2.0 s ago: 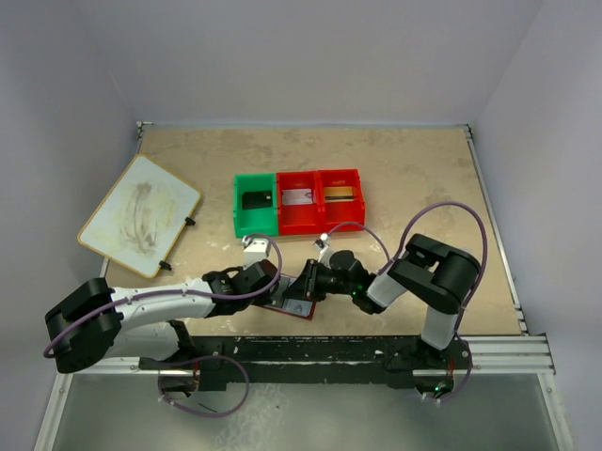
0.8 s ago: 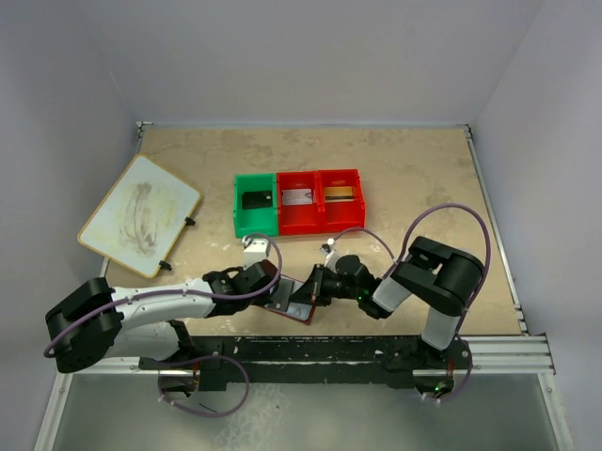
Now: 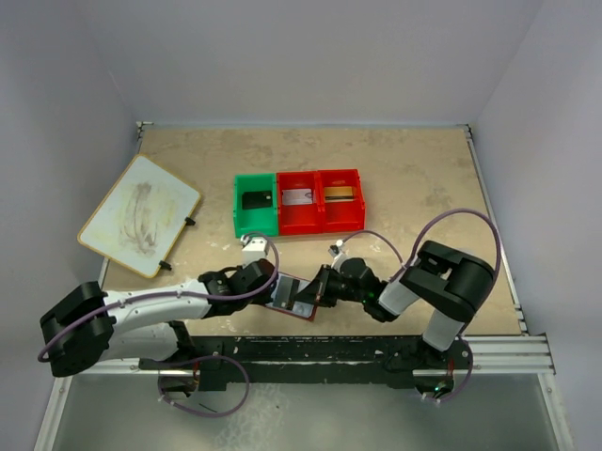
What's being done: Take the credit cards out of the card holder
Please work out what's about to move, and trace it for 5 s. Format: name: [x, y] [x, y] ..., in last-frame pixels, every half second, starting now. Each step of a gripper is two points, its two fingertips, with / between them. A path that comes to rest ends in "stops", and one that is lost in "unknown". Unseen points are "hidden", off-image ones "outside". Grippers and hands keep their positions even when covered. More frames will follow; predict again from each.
black credit card: [286, 292] [286, 293] [286, 293] [286, 293] [285, 291] [290, 291] [296, 282] [303, 273] [305, 261] [280, 229] [257, 200]
robot's left gripper: [266, 289]/[271, 289] [278, 288]/[284, 288] [272, 289]/[278, 289] [273, 290]/[277, 290] [272, 291]/[275, 291] [272, 291]/[275, 291] [272, 291]/[275, 291] [270, 291]/[273, 291] [245, 273]/[269, 271] [213, 282]/[241, 270] [209, 283]/[235, 268]
robot's right gripper: [294, 297]/[294, 297] [293, 297]/[293, 297] [293, 297]/[293, 297] [291, 295]/[292, 296] [289, 292]/[289, 292] [293, 295]/[294, 295] [290, 293]/[290, 293] [297, 290]/[297, 290] [310, 261]/[310, 261] [294, 233]/[294, 233] [263, 203]/[263, 203]

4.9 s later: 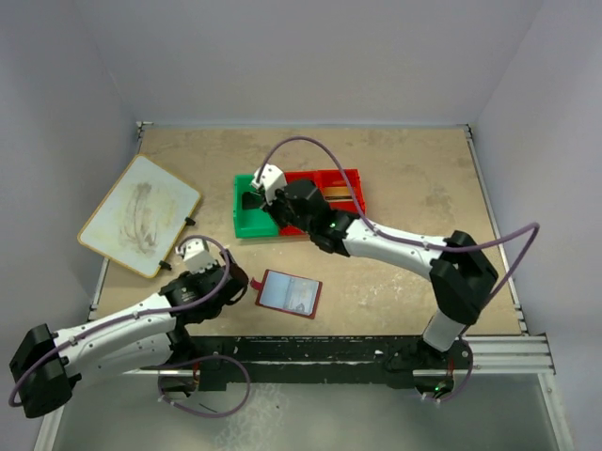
robot's left gripper: [212, 285]/[238, 271] [190, 251]/[215, 232] [161, 244]/[190, 225] [146, 249]/[172, 226] [143, 249]/[170, 226] [149, 247]/[175, 225] [149, 247]/[176, 225] [151, 247]/[177, 225] [152, 247]/[179, 225] [167, 243]/[196, 226] [218, 263]/[241, 254]
robot's right gripper: [266, 206]/[266, 206] [255, 201]/[255, 201] [262, 196]/[262, 196] [262, 191]/[262, 191] [263, 193]/[264, 190] [264, 199]/[265, 193] [266, 202]/[267, 194] [264, 203]/[266, 194] [268, 172]/[275, 163] [311, 232]/[321, 226] [316, 255]/[325, 252]

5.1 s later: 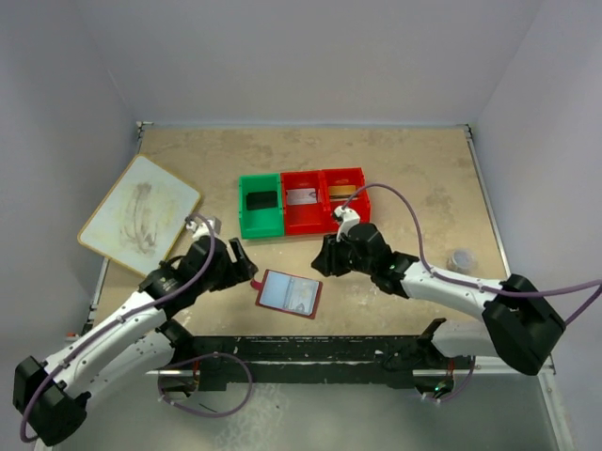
robot's left gripper: [233, 276]/[256, 268] [246, 288]/[267, 282] [249, 292]/[269, 287] [253, 292]/[271, 288] [259, 292]/[267, 290] [259, 294]/[264, 293] stops
robot's right gripper: [312, 264]/[320, 261] [308, 280]/[315, 278] [309, 285]/[315, 284] [308, 286]/[314, 285] [309, 285]/[315, 284] [310, 280]/[317, 280] [309, 285]/[315, 285] [309, 285]/[315, 287] [305, 282]/[310, 283] [301, 279]/[306, 280] [290, 276]/[294, 277]

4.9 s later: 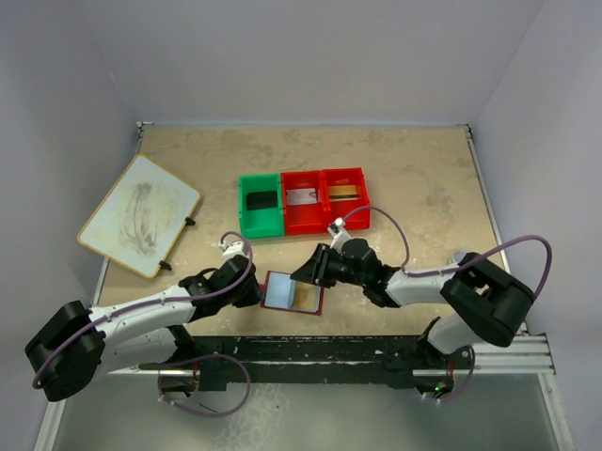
silver credit card with black stripe: [293, 291] [285, 290] stops
robot's left gripper: [261, 296]/[264, 295] [258, 296]/[261, 296] [255, 293]/[258, 292] [254, 289]/[259, 288] [263, 288]/[270, 287] [271, 280]/[279, 278] [266, 296]/[273, 295] stops
robot's right gripper: [291, 276]/[295, 277] [279, 278]/[285, 279] [277, 275]/[285, 274] [289, 282]/[295, 283] [287, 286]/[293, 287] [286, 287]/[291, 288] [288, 290]/[291, 291] [287, 292]/[288, 292] [290, 295]/[290, 295] stops

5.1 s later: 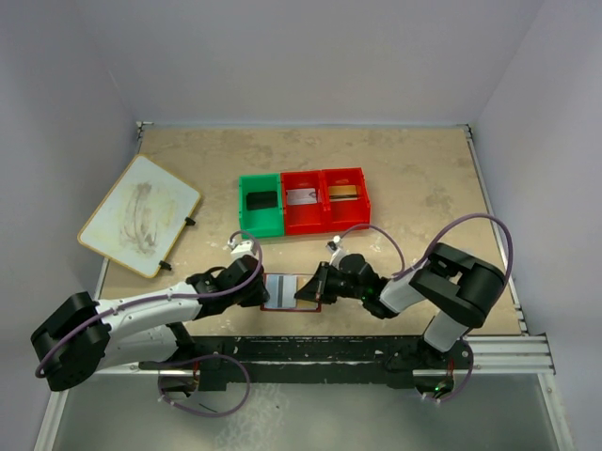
silver credit card with black stripe: [283, 291] [284, 290] [284, 290] [283, 290] [282, 290] [289, 289] [288, 289] [290, 291] [289, 291] [295, 288] [298, 286]
robot's left gripper: [265, 295]/[268, 295] [262, 295]/[267, 294] [281, 285]/[286, 284] [273, 292]/[277, 292] [272, 293]/[275, 292] [271, 293]/[275, 292] [281, 281]/[287, 280] [280, 290]/[283, 290] [280, 290]/[283, 290] [277, 291]/[280, 290] [271, 291]/[274, 291]
robot's right gripper: [295, 295]/[295, 295] [296, 293]/[296, 293] [296, 293]/[296, 293] [295, 292]/[295, 292] [291, 288]/[291, 288] [299, 288]/[299, 288] [297, 289]/[297, 289] [297, 291]/[299, 291] [294, 291]/[294, 291] [299, 288]/[299, 288] [305, 284]/[305, 284]

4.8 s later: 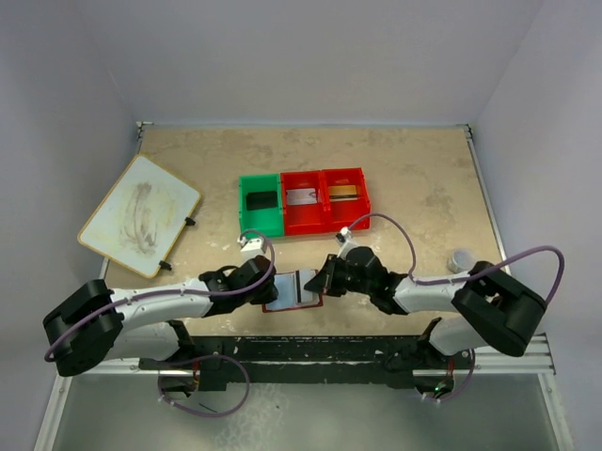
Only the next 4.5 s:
silver credit card with black stripe: [301, 287] [291, 286] [295, 283] [313, 243] [324, 214] [307, 202] hidden hidden hidden [300, 196]
robot's left gripper: [274, 291]/[277, 291] [267, 292]/[271, 292] [255, 280]/[271, 279] [212, 244]/[241, 239] [187, 239]/[218, 232] [180, 241]/[211, 232] stops
robot's right gripper: [305, 285]/[305, 285] [295, 285]/[295, 285] [296, 285]/[296, 285] [311, 251]/[311, 251] [331, 213]/[331, 213] [310, 192]/[310, 192] [304, 191]/[304, 191] [304, 190]/[304, 190] [304, 197]/[305, 191] [304, 201]/[306, 188]

